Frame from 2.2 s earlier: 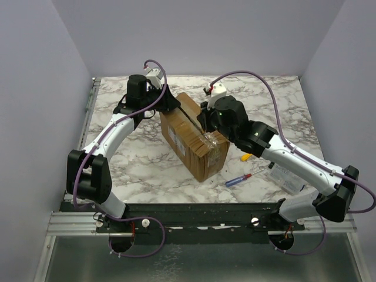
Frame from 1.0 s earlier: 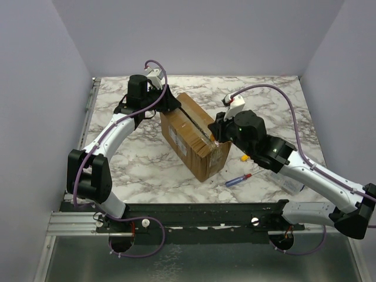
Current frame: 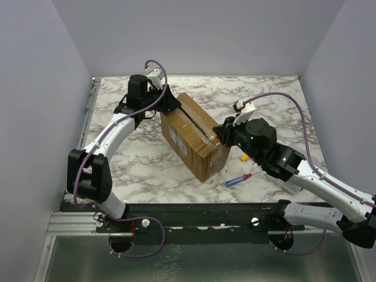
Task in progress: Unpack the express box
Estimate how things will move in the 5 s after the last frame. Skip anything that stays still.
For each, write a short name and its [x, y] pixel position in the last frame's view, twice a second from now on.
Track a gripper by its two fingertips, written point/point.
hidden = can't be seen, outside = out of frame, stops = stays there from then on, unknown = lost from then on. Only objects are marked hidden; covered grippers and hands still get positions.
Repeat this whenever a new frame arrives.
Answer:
taped cardboard box: [194, 136] [195, 136] [196, 137] [196, 136] [195, 135] [196, 135] [196, 135] [195, 134] [190, 127] [185, 121] [184, 118]
orange utility knife: [221, 137] [223, 139] [225, 139] [228, 141] [235, 147] [237, 154] [235, 151] [233, 142] [229, 129] [234, 114] [234, 107]
robot's left gripper: [175, 103]/[179, 103] [175, 103]/[180, 104] [175, 104]/[180, 104] [176, 104]/[180, 104] [173, 101]/[182, 102] [169, 89]/[182, 90] [161, 104]/[175, 102] [162, 115]/[177, 114] [180, 125]/[195, 132] [190, 133]/[199, 146] [189, 129]/[198, 142]
robot's right gripper: [215, 128]/[218, 127] [217, 129]/[220, 128] [219, 130]/[222, 129] [221, 131]/[225, 130] [236, 134]/[239, 133] [235, 144]/[239, 144] [232, 142]/[236, 142] [230, 135]/[234, 135] [221, 118]/[224, 118] [229, 109]/[232, 110] [233, 97]/[235, 99]

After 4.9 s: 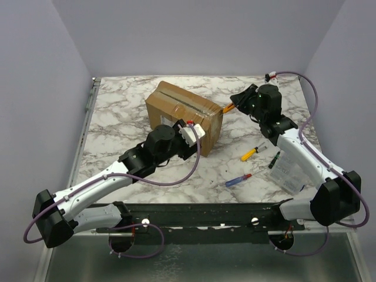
orange utility knife: [234, 105] [235, 114] [235, 118] [235, 116] [234, 115] [234, 114] [234, 112] [234, 112] [233, 110] [231, 109] [229, 107]
robot's left gripper: [189, 130]/[198, 144] [198, 129]/[204, 139] [201, 127]/[207, 140] [202, 128]/[208, 141] [203, 129]/[208, 140] [203, 130]/[207, 139] [203, 130]/[207, 139] [203, 133]/[207, 140] [203, 123]/[208, 132] [204, 123]/[207, 129] [204, 122]/[207, 127]
robot's right gripper: [232, 97]/[235, 99] [240, 113]/[241, 115] [239, 108]/[239, 111] [239, 109]/[239, 111] [238, 107]/[238, 109] [239, 106]/[239, 108] [238, 104]/[238, 107] [239, 105]/[239, 107] [237, 102]/[237, 105] [233, 100]/[233, 102] [230, 100]/[230, 102]

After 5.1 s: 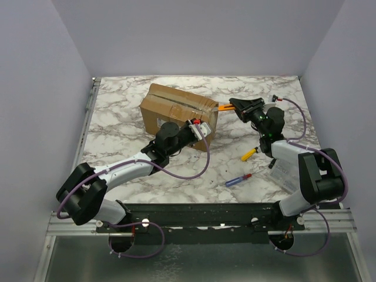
taped cardboard box: [179, 116] [179, 116] [179, 116] [179, 116] [179, 116] [179, 116] [179, 116] [181, 118] [190, 125] [190, 117] [190, 116]
orange utility knife: [229, 107] [228, 108] [227, 112] [225, 118] [230, 122] [229, 134] [215, 145] [210, 141] [216, 137] [212, 121] [219, 126]
robot's left gripper: [204, 122]/[207, 127] [204, 122]/[207, 127] [205, 122]/[207, 126] [205, 121]/[207, 125] [200, 121]/[208, 133] [177, 83]/[196, 93] [133, 88]/[148, 82] [145, 101]/[156, 95] [154, 120]/[164, 114] [177, 137]/[188, 133] [169, 131]/[181, 134]
robot's right gripper: [230, 100]/[230, 102] [229, 101]/[229, 103] [229, 103]/[229, 105] [223, 111]/[223, 114] [233, 109]/[234, 111] [226, 130]/[229, 131] [209, 138]/[211, 139] [207, 133]/[209, 134] [213, 130]/[215, 132] [208, 112]/[210, 114] [221, 118]/[224, 119]

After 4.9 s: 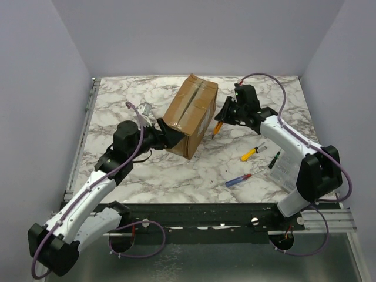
taped cardboard box: [190, 116] [190, 116] [190, 116] [190, 116] [187, 117] [179, 125] [178, 128] [179, 129] [179, 129] [176, 127] [175, 126]
orange utility knife: [219, 125] [219, 128] [219, 131] [213, 123] [213, 112] [209, 109] [211, 110] [236, 117] [226, 138] [217, 140] [221, 142]
robot's left gripper: [173, 134]/[185, 134] [153, 107]/[173, 111] [153, 107]/[170, 105] [166, 120]/[179, 116] [176, 127]/[189, 124] [188, 139]/[200, 135] [186, 145]/[198, 142] [189, 145]/[199, 151] [194, 130]/[200, 143] [196, 134]/[204, 144] [190, 125]/[201, 142]
robot's right gripper: [217, 118]/[220, 119] [224, 132]/[226, 132] [217, 127]/[219, 128] [209, 117]/[212, 118] [206, 109]/[209, 110] [202, 106]/[205, 107] [205, 106]/[208, 106] [236, 111]/[239, 111] [227, 136]/[229, 138] [214, 133]/[216, 134] [223, 131]/[225, 133]

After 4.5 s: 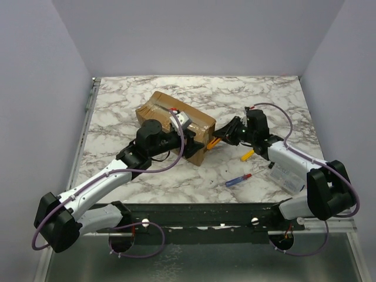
orange utility knife: [217, 140] [220, 142] [223, 142] [223, 136] [226, 128] [225, 122] [226, 121] [226, 120] [225, 120] stops
robot's left gripper: [196, 134]/[204, 144] [191, 126]/[201, 142] [192, 134]/[200, 150] [200, 142]/[206, 158] [201, 142]/[206, 158] [196, 135]/[203, 150] [194, 136]/[200, 146] [194, 136]/[199, 146] [195, 135]/[200, 144] [196, 135]/[201, 143] [197, 134]/[201, 140]
robot's right gripper: [214, 133]/[216, 135] [222, 131]/[224, 132] [222, 132]/[224, 134] [225, 127]/[225, 129] [229, 121]/[229, 123] [228, 114]/[228, 116] [228, 113]/[227, 115] [229, 113]/[229, 115] [225, 111]/[225, 113] [224, 113]/[224, 115] [222, 113]/[222, 115]

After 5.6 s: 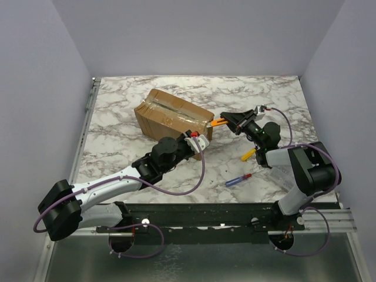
orange utility knife: [222, 122] [221, 125] [221, 136] [232, 135] [236, 149] [244, 128] [256, 118] [251, 120] [253, 118] stops
robot's left gripper: [196, 133]/[201, 139] [196, 133]/[200, 139] [196, 132]/[201, 138] [195, 128]/[209, 144] [178, 129]/[196, 134] [169, 137]/[182, 129] [166, 137]/[178, 129] [160, 131]/[175, 125] [157, 134]/[173, 128] [157, 136]/[170, 126] [157, 135]/[168, 122]
robot's right gripper: [221, 115]/[220, 116] [219, 118]/[218, 120] [213, 131]/[214, 132] [230, 131]/[233, 132] [232, 143]/[235, 143] [244, 121]/[247, 122] [256, 114]/[259, 114] [251, 119]/[254, 117] [238, 117]/[250, 112] [226, 90]/[246, 91] [198, 86]/[211, 89]

